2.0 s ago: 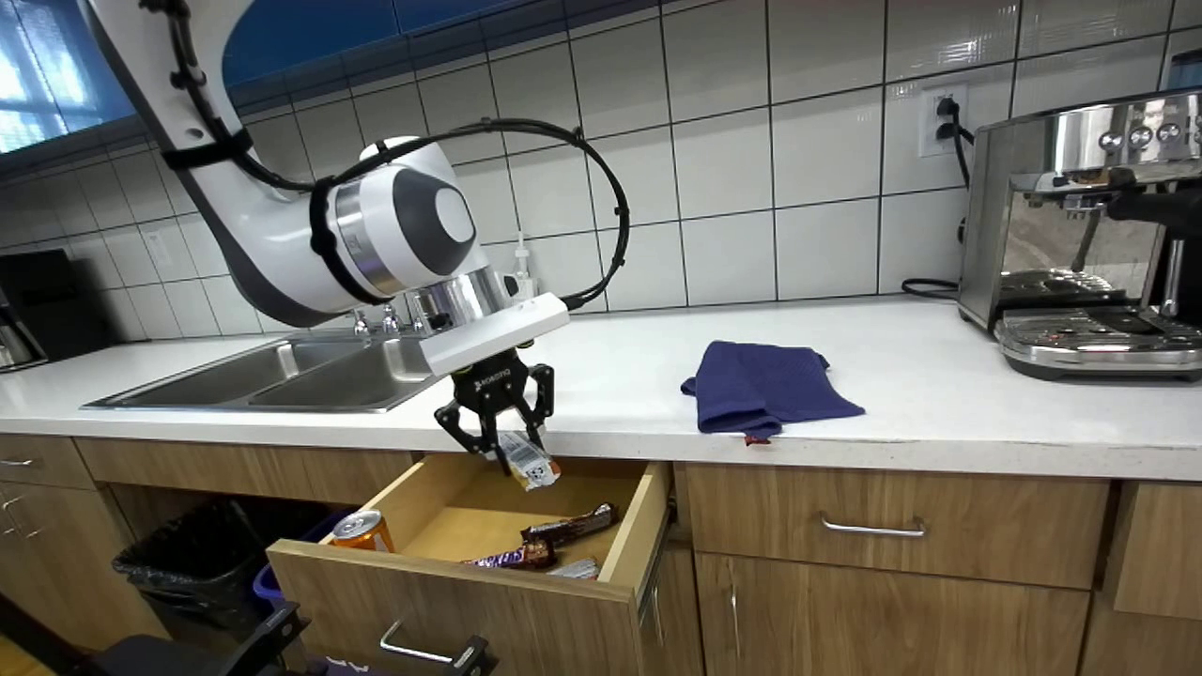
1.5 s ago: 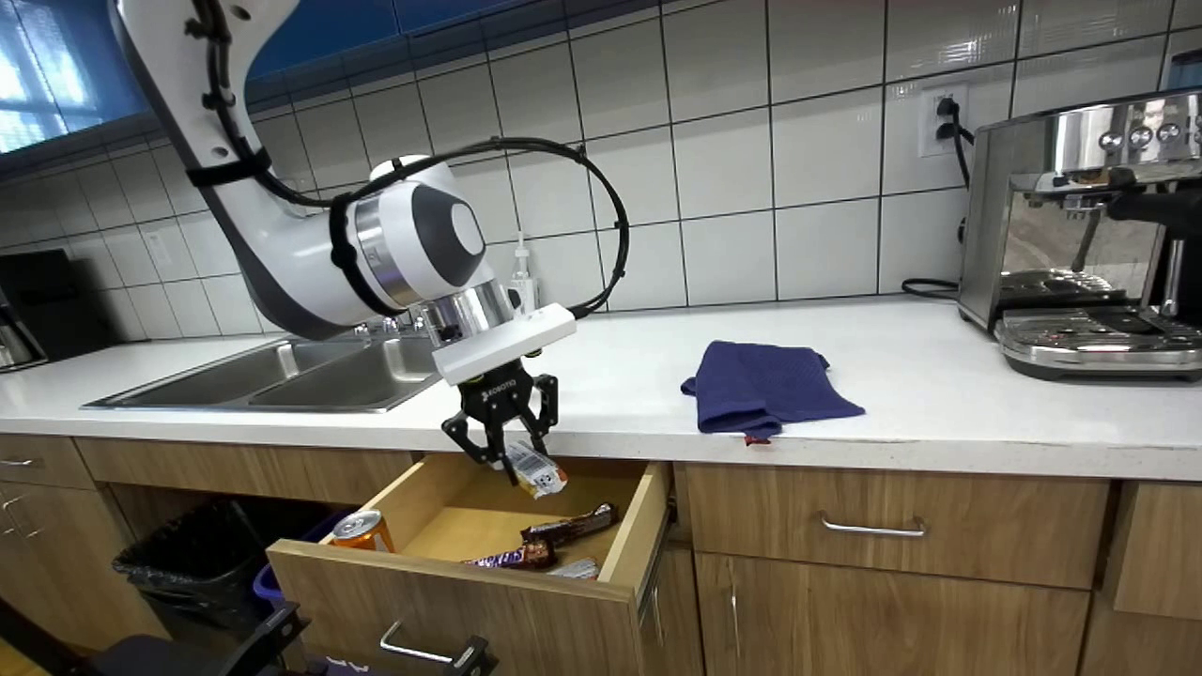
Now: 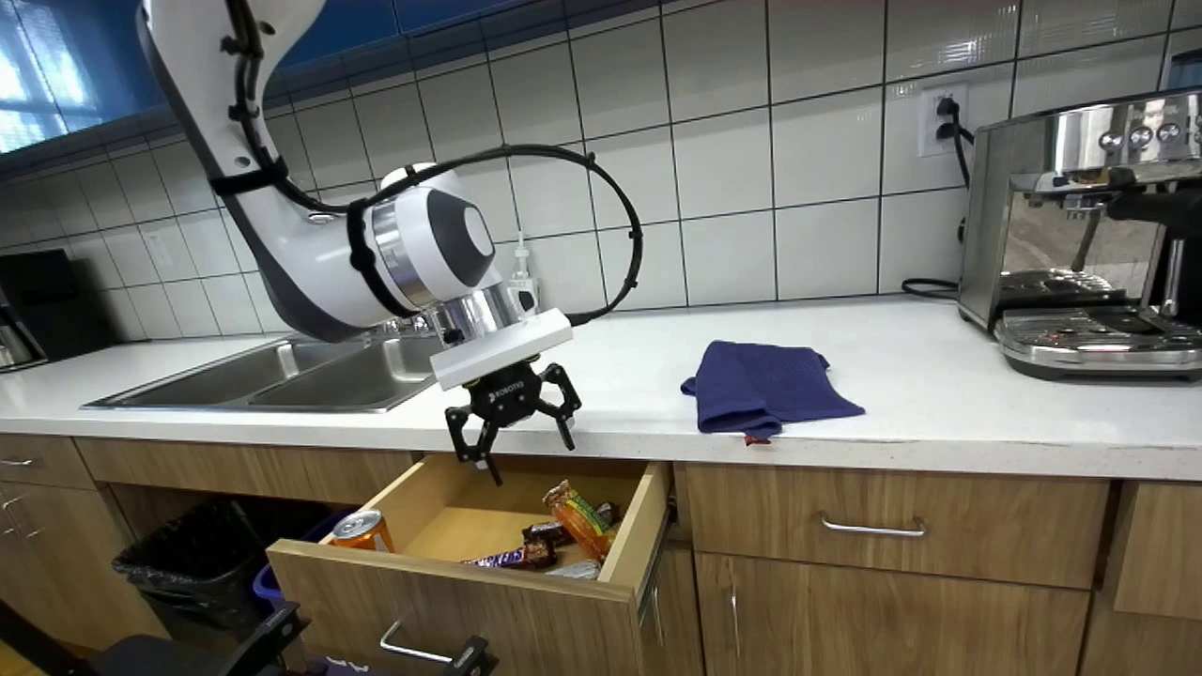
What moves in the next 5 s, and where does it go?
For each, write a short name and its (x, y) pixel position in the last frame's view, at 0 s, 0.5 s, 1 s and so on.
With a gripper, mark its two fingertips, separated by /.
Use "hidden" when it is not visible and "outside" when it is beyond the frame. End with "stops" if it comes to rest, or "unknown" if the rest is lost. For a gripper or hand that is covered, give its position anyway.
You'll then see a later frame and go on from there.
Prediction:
gripper: (566, 448)/(502, 482) (558, 458)/(487, 486) (534, 482)/(456, 502) (507, 499)/(431, 512) (490, 517)/(417, 523) (476, 543)/(402, 547) (464, 565)/(388, 567) (460, 571)/(382, 573) (450, 583)/(371, 583) (451, 590)/(372, 590) (476, 579)/(400, 580)

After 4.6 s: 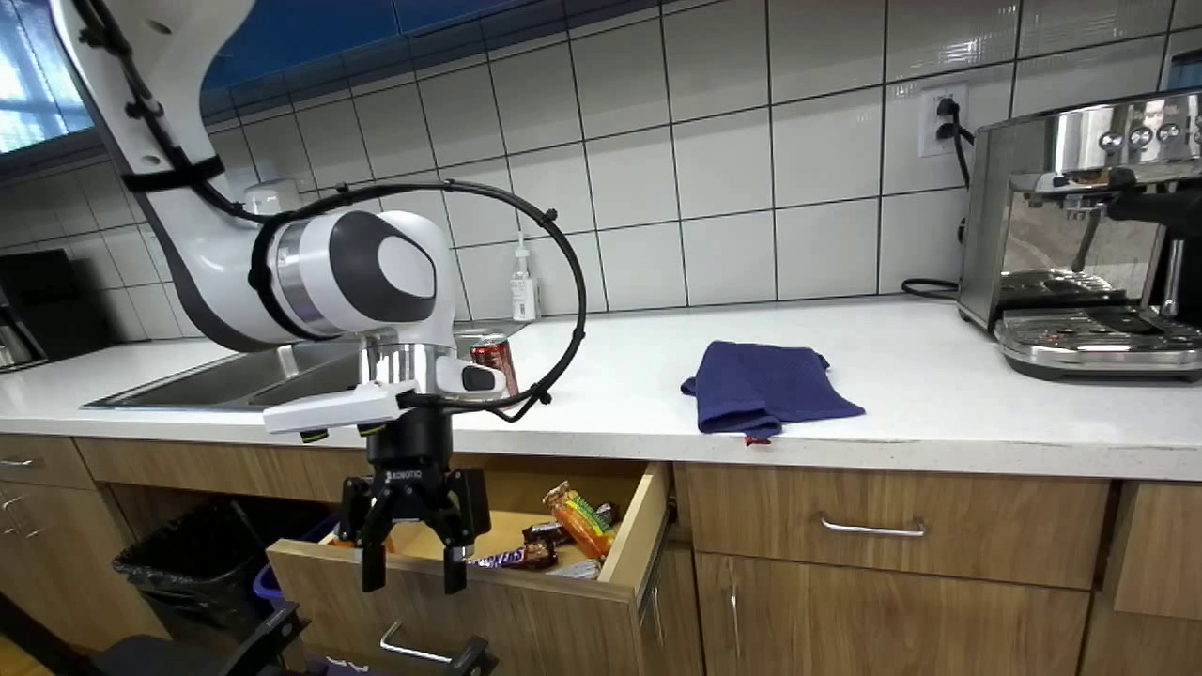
orange snack packet: (579, 520) (581, 516) (583, 512) (588, 505) (596, 494) (602, 486) (605, 481) (607, 476) (608, 471) hidden hidden
wooden drawer with metal handle: (477, 573) (480, 570) (483, 568) (490, 561) (502, 552) (509, 544) (515, 539) (521, 534) (526, 528) (531, 524) (534, 520)
orange soda can: (366, 543) (370, 539) (374, 535) (385, 526) (403, 513) (416, 502) (425, 494) (433, 487) (441, 481) (447, 476) (451, 473)
Snickers bar: (509, 560) (512, 554) (515, 549) (522, 537) (534, 520) (541, 508) hidden hidden hidden hidden hidden
dark brown candy bar: (569, 526) (571, 522) (574, 518) (579, 509) (587, 497) (592, 490) (596, 484) (599, 480) (601, 477) hidden hidden
silver wrapped snack: (573, 571) (576, 566) (579, 561) (586, 550) (594, 532) hidden hidden hidden hidden hidden hidden
gripper: (455, 589)/(376, 589) (479, 579)/(403, 579) (487, 581)/(413, 581) (502, 566)/(430, 567) (519, 546)/(449, 548) (531, 530)/(464, 532) (539, 520)/(473, 523) (552, 516)/(488, 520) (563, 512)/(499, 515) (569, 503)/(507, 507) (577, 499)/(516, 503)

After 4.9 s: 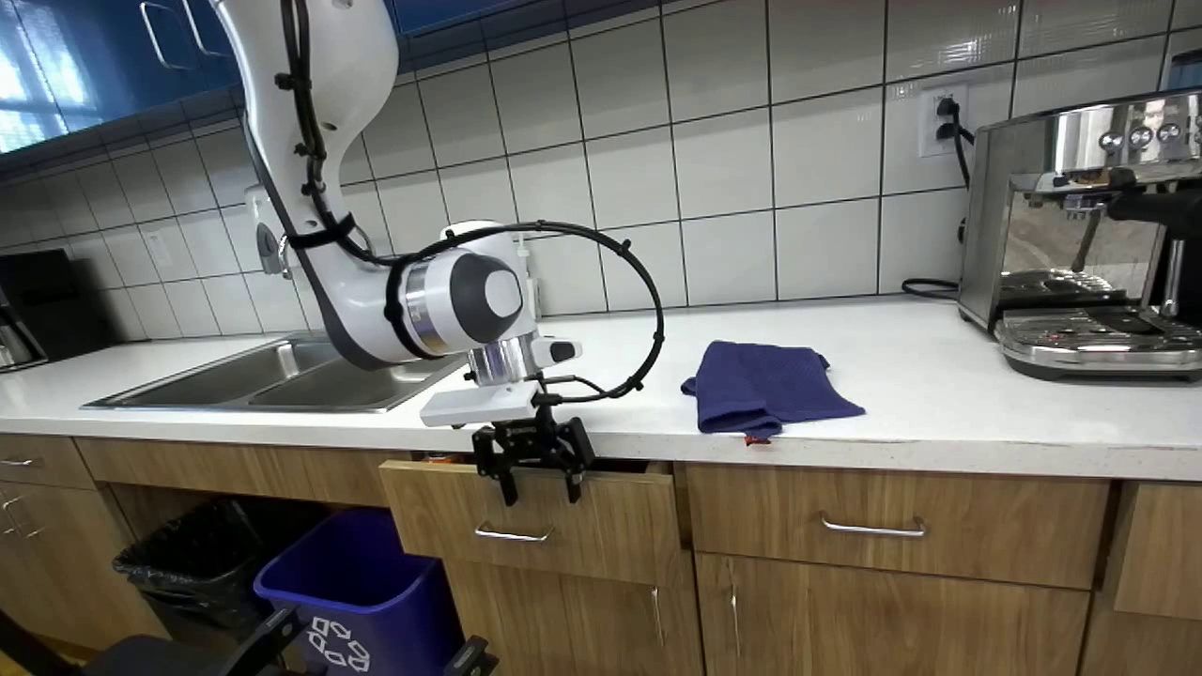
gripper: (575, 500)/(514, 504) (578, 500)/(517, 504) (578, 500)/(517, 504) (578, 497)/(516, 503) (575, 484)/(512, 491) (570, 465)/(506, 474) (557, 455)/(492, 464) (554, 431)/(490, 441) (554, 405)/(491, 415) (557, 380)/(497, 388) (557, 357)/(499, 363)

